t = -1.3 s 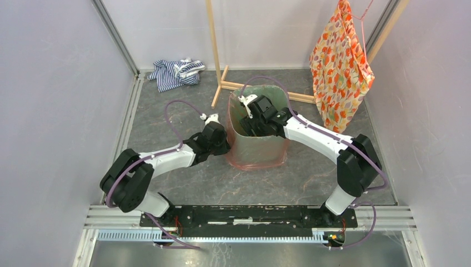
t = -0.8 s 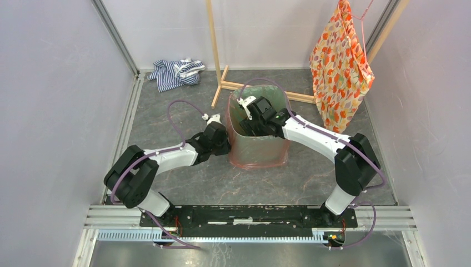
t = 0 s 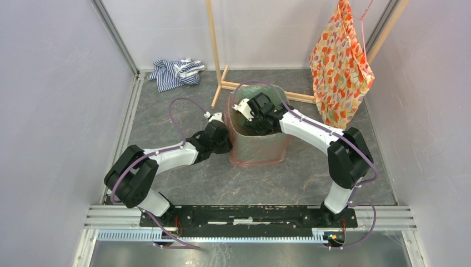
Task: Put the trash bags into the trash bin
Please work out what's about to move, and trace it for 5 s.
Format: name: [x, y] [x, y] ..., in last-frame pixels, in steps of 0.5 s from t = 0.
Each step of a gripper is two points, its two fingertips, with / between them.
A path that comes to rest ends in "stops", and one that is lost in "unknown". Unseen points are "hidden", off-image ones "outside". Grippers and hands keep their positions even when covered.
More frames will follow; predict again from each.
robot's left gripper: [231, 146]/[231, 146] [231, 145]/[232, 145] [229, 138]/[230, 137] [227, 137]/[228, 137] [226, 138]/[227, 138] [223, 134]/[224, 134] [221, 112]/[225, 111] [228, 113]/[233, 113] stops
robot's right gripper: [260, 136]/[270, 123] [262, 142]/[271, 129] [253, 144]/[265, 135] [249, 139]/[264, 130] [256, 138]/[269, 128] [259, 141]/[272, 131] [257, 141]/[270, 131] [257, 141]/[270, 131] [255, 138]/[268, 128] [258, 139]/[270, 128] [258, 136]/[271, 125]

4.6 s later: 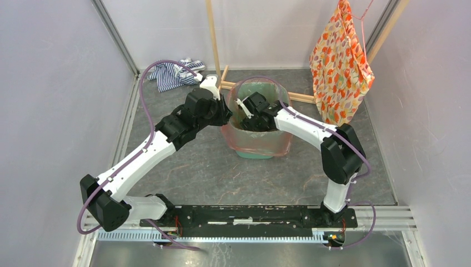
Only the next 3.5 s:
robot's left gripper: [229, 113]/[231, 113] [229, 113]/[231, 113] [227, 112]/[232, 113] [222, 109]/[234, 109] [212, 104]/[224, 103] [208, 106]/[228, 105] [209, 110]/[229, 111] [208, 111]/[228, 112]
robot's right gripper: [258, 138]/[270, 127] [258, 135]/[272, 125] [259, 130]/[273, 119] [256, 120]/[272, 109] [267, 105]/[287, 96] [277, 114]/[300, 107] [282, 116]/[305, 110] [284, 115]/[307, 110]

